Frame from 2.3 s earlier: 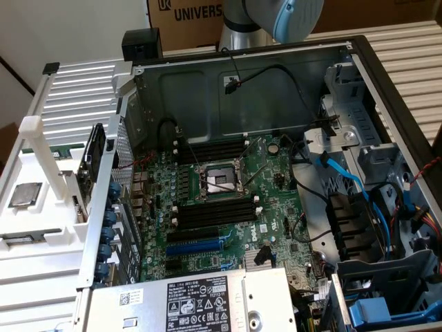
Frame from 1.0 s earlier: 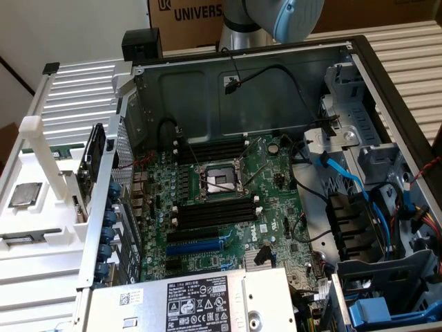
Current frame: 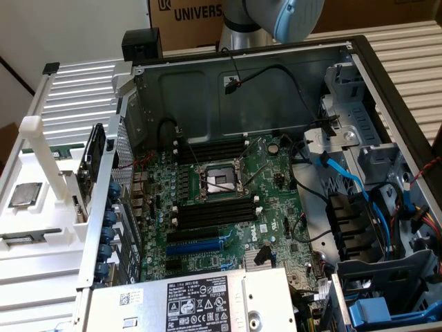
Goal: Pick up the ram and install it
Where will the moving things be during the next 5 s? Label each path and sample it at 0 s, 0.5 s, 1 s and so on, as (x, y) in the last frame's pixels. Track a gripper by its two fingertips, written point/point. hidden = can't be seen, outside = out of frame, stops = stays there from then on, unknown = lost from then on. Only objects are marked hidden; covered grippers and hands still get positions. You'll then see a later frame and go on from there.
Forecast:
black robot gripper: outside outside (0, 182)/(3, 176) (2, 188)/(7, 181) (4, 194)/(10, 186) (7, 204)/(13, 194) (10, 214)/(16, 202) (16, 223)/(22, 211) (21, 231)/(27, 218) (25, 235)/(30, 223) (28, 240)/(33, 228)

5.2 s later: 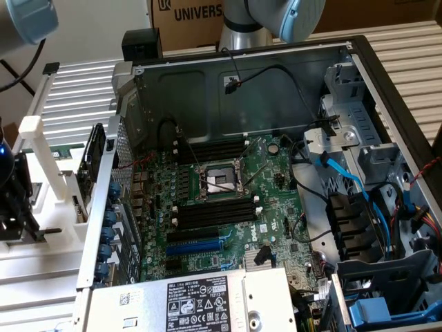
green RAM stick: (29, 237) (29, 237) (29, 236) (28, 233) (27, 230) (26, 228) (20, 219) (15, 210) (11, 204) (7, 192) (4, 177)
black robot gripper: (29, 241)/(35, 230) (30, 241)/(34, 232) (30, 240)/(33, 234) (28, 237)/(31, 231) (26, 234)/(28, 228) (24, 230)/(26, 225) (18, 222)/(20, 217) (12, 214)/(15, 208) (8, 207)/(11, 202) (4, 195)/(7, 190) (1, 180)/(3, 175)

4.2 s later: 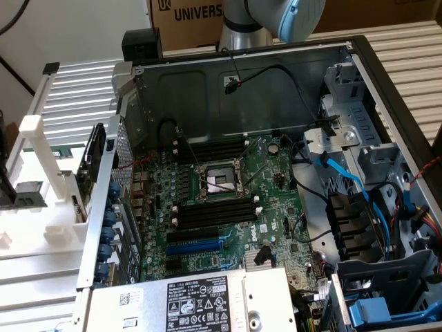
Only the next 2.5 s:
green RAM stick: (10, 201) (6, 186) (2, 171) (3, 151) (5, 136) (10, 125)
black robot gripper: (6, 205)/(9, 199) (3, 189)/(6, 184) (0, 174)/(2, 169) (0, 153)/(2, 149) (3, 139)/(5, 134) (7, 128)/(9, 123)

